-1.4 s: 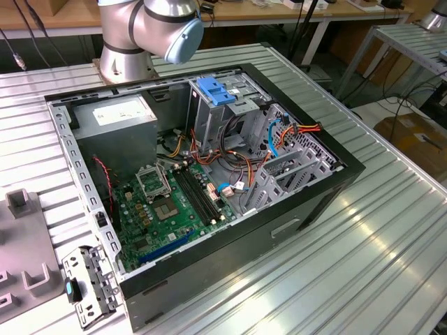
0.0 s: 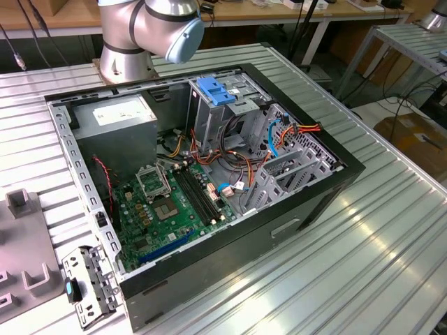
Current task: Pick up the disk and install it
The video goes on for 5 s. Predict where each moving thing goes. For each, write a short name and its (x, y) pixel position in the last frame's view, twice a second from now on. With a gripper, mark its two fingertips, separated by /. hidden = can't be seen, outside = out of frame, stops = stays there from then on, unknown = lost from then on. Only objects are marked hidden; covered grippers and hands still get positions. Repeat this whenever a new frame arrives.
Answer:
hard disk in blue caddy: hidden hidden hidden hidden (5, 104) (7, 95) (9, 87) (10, 84) (11, 81) (12, 79) (12, 76)

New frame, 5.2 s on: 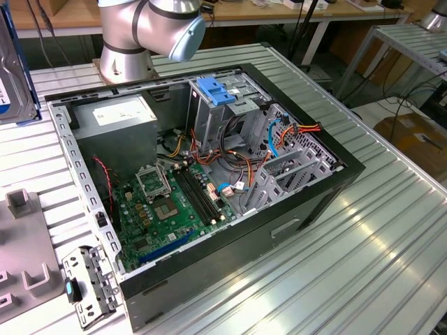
hard disk in blue caddy: (13, 75) (16, 69) (18, 65) (21, 63) (24, 61) (26, 60) (28, 59) (30, 58) (33, 56) (36, 55) (41, 54)

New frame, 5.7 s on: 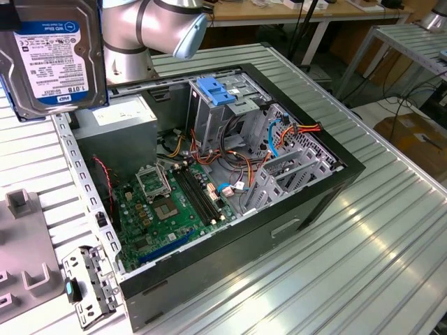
hard disk in blue caddy: (49, 52) (58, 51) (66, 50) (74, 49) (83, 48) (93, 48) (103, 47) (111, 47) (116, 47) (122, 47) (127, 47)
gripper: (9, 19)/(14, 32) (19, 18)/(24, 31) (29, 18)/(35, 30) (38, 17)/(44, 30) (47, 17)/(54, 29) (58, 16)/(65, 28) (68, 15)/(75, 27) (81, 15)/(89, 26) (92, 15)/(100, 27) (96, 17)/(104, 28) (100, 17)/(108, 29)

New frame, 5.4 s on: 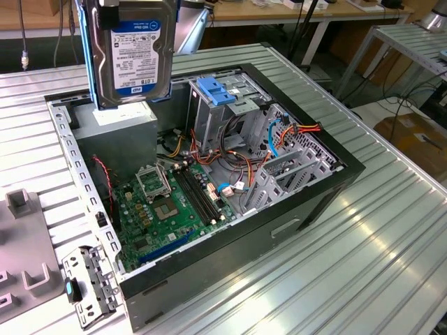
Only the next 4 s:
hard disk in blue caddy: (131, 47) (131, 47) (131, 47) (133, 49) (135, 51) (137, 54) (140, 55) (142, 57) (145, 59)
gripper: (103, 17)/(111, 29) (103, 17)/(112, 29) (103, 17)/(112, 29) (104, 18)/(112, 29) (106, 21)/(114, 32) (108, 23)/(117, 35) (113, 27)/(122, 39) (116, 29)/(125, 41) (117, 30)/(126, 42)

